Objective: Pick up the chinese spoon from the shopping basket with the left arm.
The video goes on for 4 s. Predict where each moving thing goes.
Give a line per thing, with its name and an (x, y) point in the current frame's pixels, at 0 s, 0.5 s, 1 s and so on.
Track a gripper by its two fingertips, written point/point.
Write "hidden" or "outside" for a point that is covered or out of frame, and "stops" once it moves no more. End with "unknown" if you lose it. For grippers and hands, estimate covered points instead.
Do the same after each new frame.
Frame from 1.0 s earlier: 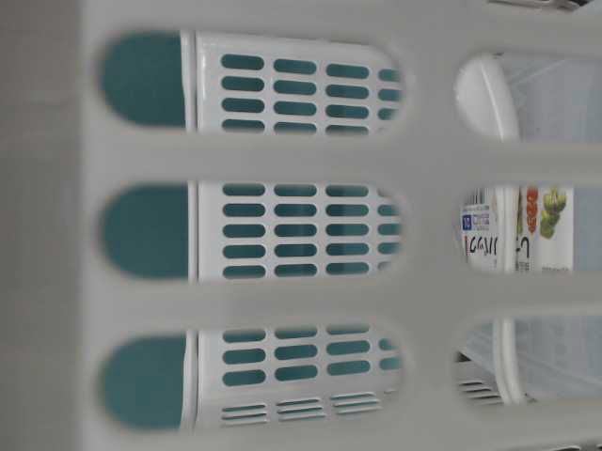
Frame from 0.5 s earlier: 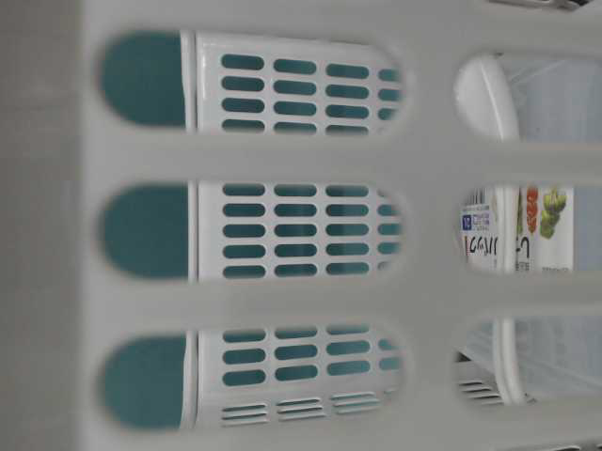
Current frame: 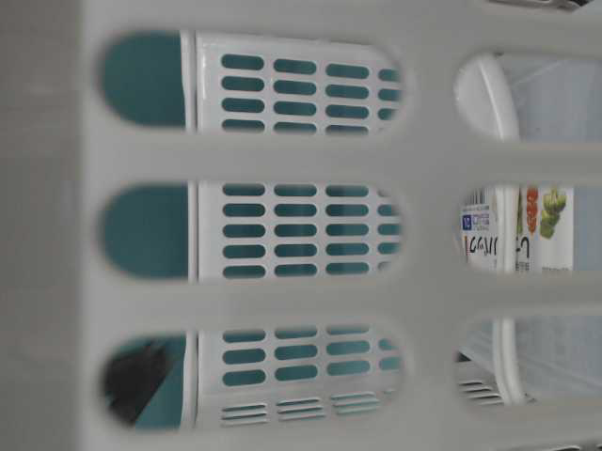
white chinese spoon: (497, 216) (497, 216) (498, 216) (504, 217) (377, 221) (113, 227) (85, 226) (80, 225) (80, 227)
black and white gripper: (158, 341)/(175, 351) (360, 252)/(365, 271) (520, 205)/(524, 234) (556, 191)/(561, 219) (404, 186)/(409, 202) (132, 186)/(137, 192) (100, 184)/(105, 191) (94, 184)/(99, 191) (94, 186)/(99, 192)

